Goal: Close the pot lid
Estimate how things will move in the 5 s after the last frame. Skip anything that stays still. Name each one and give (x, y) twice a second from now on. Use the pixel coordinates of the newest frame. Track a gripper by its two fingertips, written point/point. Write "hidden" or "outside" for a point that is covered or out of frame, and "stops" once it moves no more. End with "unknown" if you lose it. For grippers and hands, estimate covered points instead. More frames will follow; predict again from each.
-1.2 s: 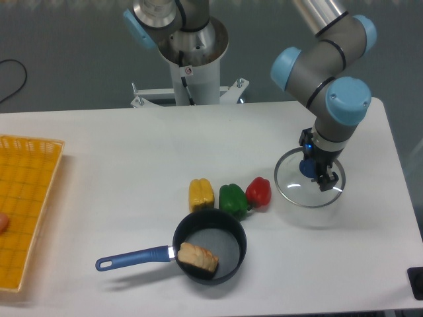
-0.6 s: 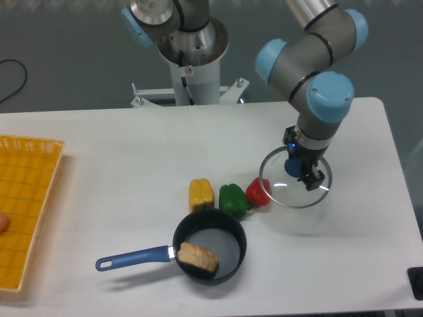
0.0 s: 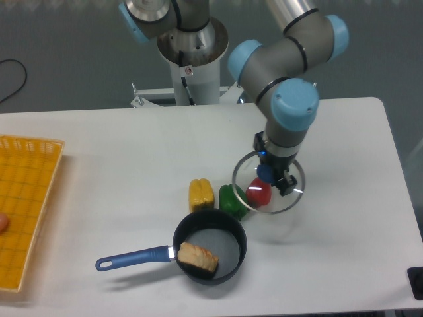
glass lid with blue knob: (268, 182) (245, 188) (232, 196) (223, 205) (215, 214) (210, 222) (208, 228) (207, 234) (208, 238) (210, 242) (209, 244)
gripper: (280, 188)/(269, 169) (256, 192)/(244, 174) (242, 200)/(229, 182) (234, 209)/(220, 191) (224, 219)/(209, 201) (223, 226)/(209, 209) (222, 231)/(209, 215) (218, 237)/(205, 221) (220, 241)/(206, 225) (223, 246)/(209, 230) (221, 248)/(207, 232)

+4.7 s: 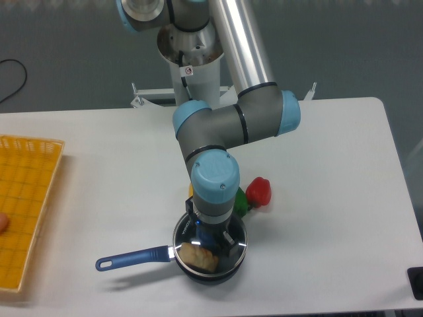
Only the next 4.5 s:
gripper: (223, 247)/(209, 231) (220, 248)/(206, 232) (221, 249)/(207, 233) (221, 248)/(207, 232) (222, 248)/(208, 232) (224, 250)/(206, 229) (226, 252)/(203, 225) (219, 230)/(196, 201) (238, 201)/(219, 170) (287, 183)/(272, 151)

